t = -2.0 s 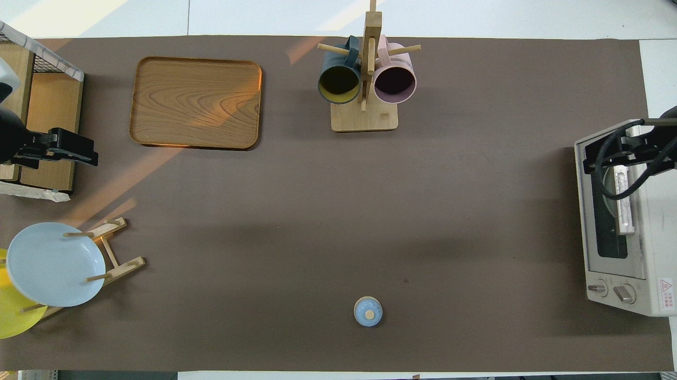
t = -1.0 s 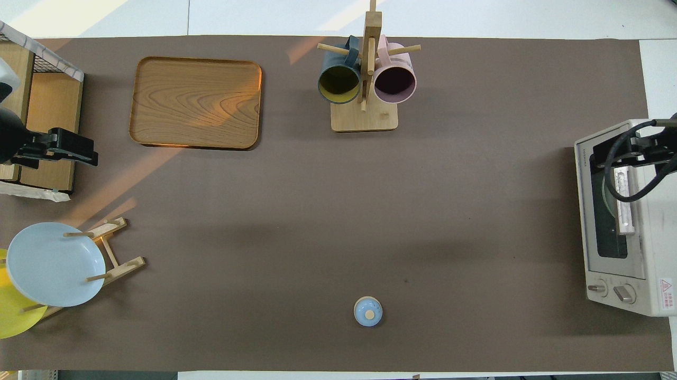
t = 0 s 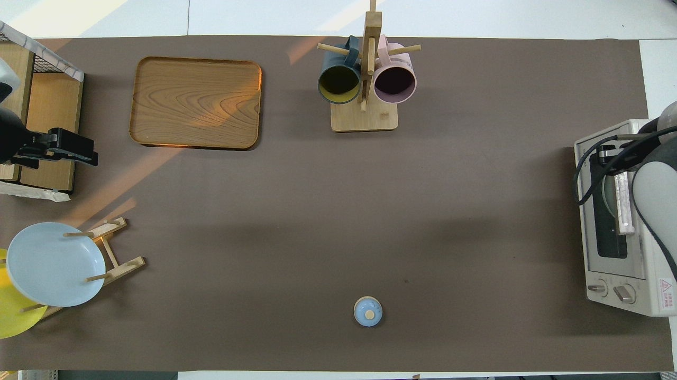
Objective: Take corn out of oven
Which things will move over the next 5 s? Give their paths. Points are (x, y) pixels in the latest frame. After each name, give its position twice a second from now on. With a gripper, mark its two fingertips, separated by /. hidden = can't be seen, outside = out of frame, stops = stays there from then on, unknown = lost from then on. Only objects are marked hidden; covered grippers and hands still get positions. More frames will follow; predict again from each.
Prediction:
toaster oven door: (611, 204) (611, 204) (611, 204) (586, 204) (568, 205) (557, 206) (549, 207) stops
robot's right gripper: (610, 167)/(610, 167) (631, 175)/(631, 175) (622, 179)/(621, 179) (588, 183)/(588, 183) (528, 188)/(528, 188) (509, 191)/(509, 191) (506, 180)/(495, 178) (577, 181)/(545, 178) (569, 194)/(548, 193) (526, 187)/(525, 187) (419, 192)/(418, 192)

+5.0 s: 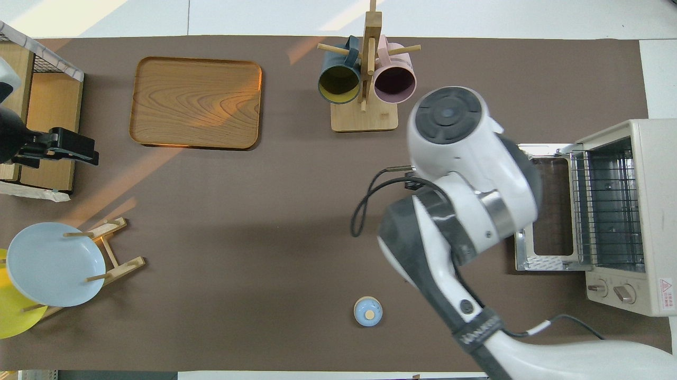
toaster oven door: (549, 207) (549, 207) (549, 207) (549, 207) (549, 207) (549, 207) (556, 206) (587, 204) (603, 204) (611, 204) (611, 204)
pale green plate: hidden (400, 204) (346, 213) stops
yellow corn cob: hidden (407, 203) (351, 213) (348, 213) (347, 213) (347, 213) (347, 213) (343, 210) (302, 179) (211, 123) (186, 101)
robot's left gripper: (91, 156)/(35, 160) (97, 151)/(42, 153) (127, 151)/(73, 151) (206, 153)/(157, 155) (324, 173)/(281, 175) (362, 194)/(324, 193) (365, 203)/(328, 201) (356, 203)/(334, 202) (285, 143)/(260, 146) (224, 113)/(199, 116) (197, 92)/(175, 91)
robot's right gripper: (425, 191)/(424, 191) (326, 204)/(325, 204) (331, 190)/(312, 184) (459, 160)/(458, 160) (484, 191)/(484, 191) (504, 200)/(504, 200) (517, 198)/(516, 198) (590, 190)/(590, 190) (611, 190)/(611, 190) (582, 188)/(580, 188) (604, 190)/(586, 187)

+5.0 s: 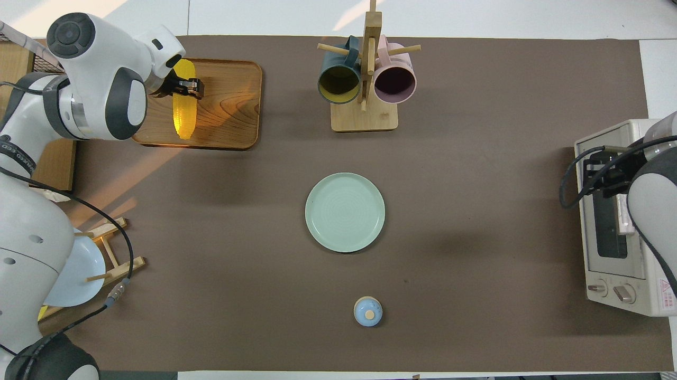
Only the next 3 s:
robot's left gripper: (196, 92)/(174, 91) (195, 93)/(174, 91) (185, 88)/(148, 86) (138, 87)/(90, 94) (82, 137)/(21, 146) (88, 167)/(28, 175) (89, 169)/(28, 177)
robot's right gripper: (607, 189)/(587, 186) (622, 177)/(568, 168) (612, 171)/(558, 165) (620, 169)/(566, 165) (622, 166)/(568, 162) (626, 165)/(571, 161) (630, 165)/(574, 161)

